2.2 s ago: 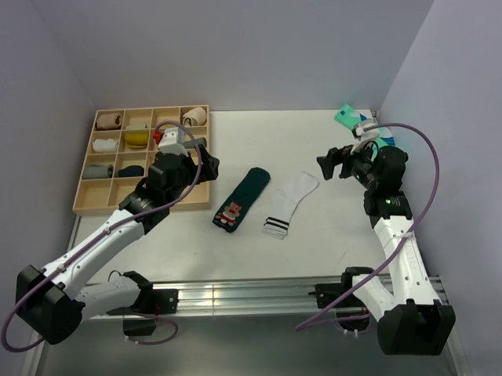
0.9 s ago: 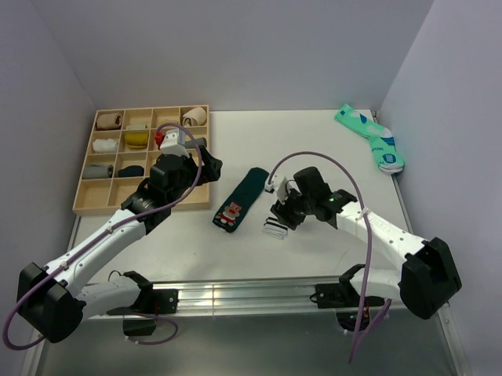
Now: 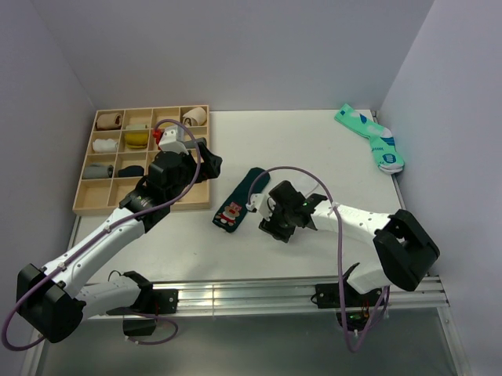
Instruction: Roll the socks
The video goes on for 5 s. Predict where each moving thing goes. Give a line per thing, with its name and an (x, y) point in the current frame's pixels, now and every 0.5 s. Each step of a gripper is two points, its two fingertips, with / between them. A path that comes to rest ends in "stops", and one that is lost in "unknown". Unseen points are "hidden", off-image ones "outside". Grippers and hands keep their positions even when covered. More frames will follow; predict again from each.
robot's left gripper: (194, 163)/(219, 158) (195, 163)/(219, 158) (195, 163)/(219, 158) (197, 172)/(218, 168) (211, 180)/(223, 181) (237, 198)/(246, 203) (260, 206)/(267, 214) (269, 218)/(275, 227) (270, 221)/(277, 229) (273, 225)/(276, 228) (276, 226)/(276, 226)

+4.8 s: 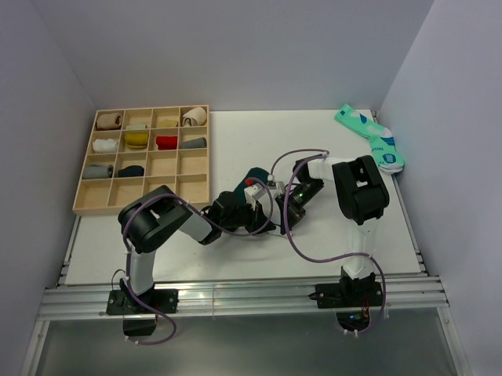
robot's left gripper: (275, 226)/(275, 227) (275, 227)/(275, 227) (277, 223)/(277, 223) (280, 222)/(280, 222) (279, 223)/(279, 223) (274, 227)/(274, 227) (267, 232)/(267, 232) (266, 235)/(266, 235) stops
robot's right gripper: (282, 233)/(282, 233) (281, 225)/(284, 224) (289, 213)/(293, 210) (302, 200)/(307, 197) (305, 201)/(311, 197) (300, 211)/(304, 205) (284, 223)/(287, 215) (280, 236)/(282, 227) (275, 244)/(275, 234) stops

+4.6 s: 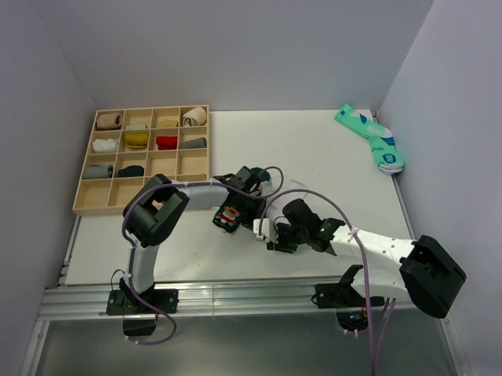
robot's left gripper: (267, 236)/(267, 236) (267, 236)/(267, 236) (267, 236)/(267, 236) (267, 236)/(267, 236) (268, 236)/(269, 236) (269, 235)/(273, 233) (262, 227)/(266, 226) (262, 228)/(266, 228) (276, 218)/(279, 221) (280, 228)/(283, 230) (283, 230)/(284, 231)
robot's right gripper: (272, 247)/(272, 238) (274, 244)/(274, 234) (274, 242)/(274, 231) (275, 244)/(275, 231) (276, 241)/(276, 237) (281, 240)/(282, 238) (286, 242)/(286, 240) (284, 236)/(284, 235) stops

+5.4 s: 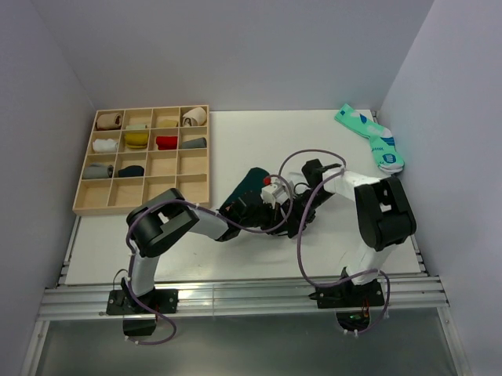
robot's left gripper: (289, 227)/(289, 227) (291, 228)/(291, 228) (295, 225)/(295, 225) (288, 225)/(288, 225) (272, 233)/(272, 233) (276, 235)/(276, 235) (274, 238)/(274, 238) stops
robot's right gripper: (289, 236)/(293, 230) (292, 227)/(300, 218) (297, 217)/(304, 209) (306, 209)/(315, 202) (305, 204)/(311, 199) (303, 207)/(308, 200) (292, 239)/(293, 228) (286, 246)/(285, 235) (280, 246)/(279, 235) stops

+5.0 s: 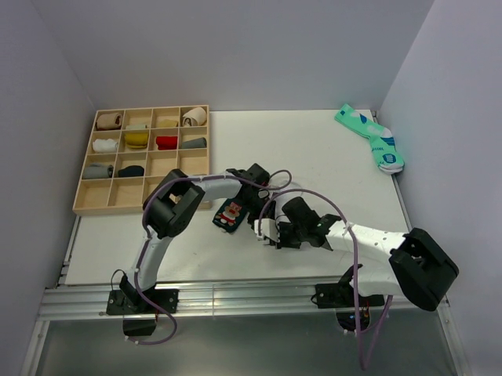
white sock with black stripes: (283, 209) (286, 209) (289, 208) (292, 205) (293, 203) (293, 202) (293, 202) (293, 202) (289, 205) (281, 212) (275, 217)
robot's left gripper: (272, 239)/(276, 238) (265, 232)/(270, 231) (266, 223)/(271, 221) (278, 216)/(283, 217) (284, 214)/(290, 217) (284, 221)/(290, 225) (285, 224)/(289, 227) (290, 226)/(291, 226) (286, 227)/(287, 227) (273, 238)/(274, 238) (269, 242)/(271, 242)
robot's right gripper: (278, 243)/(278, 240) (286, 247)/(286, 244) (292, 242)/(292, 239) (294, 234)/(294, 233) (294, 231)/(294, 230) (294, 230)/(294, 230) (294, 230)/(294, 230) (294, 229)/(296, 227) (299, 214)/(305, 207) (302, 214)/(308, 208) (298, 229)/(301, 218)

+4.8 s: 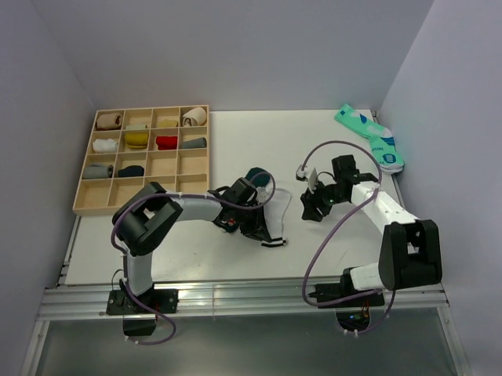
robot's left gripper: (269, 241)/(270, 241) (271, 244)/(272, 244) (270, 245)/(271, 244) (271, 246)/(271, 245) (269, 244)/(272, 243) (265, 230)/(267, 229) (266, 227)/(267, 226) (269, 222)/(273, 221) (259, 221)/(264, 221) (260, 224)/(264, 226) (269, 227)/(273, 230)
robot's right gripper: (302, 218)/(307, 208) (289, 247)/(288, 234) (282, 253)/(280, 241) (278, 253)/(276, 243) (277, 249)/(277, 245) (281, 249)/(281, 246) (280, 246)/(280, 243) (280, 242)/(280, 240) (280, 241)/(280, 239) (279, 239)/(279, 237) (278, 238)/(278, 236)

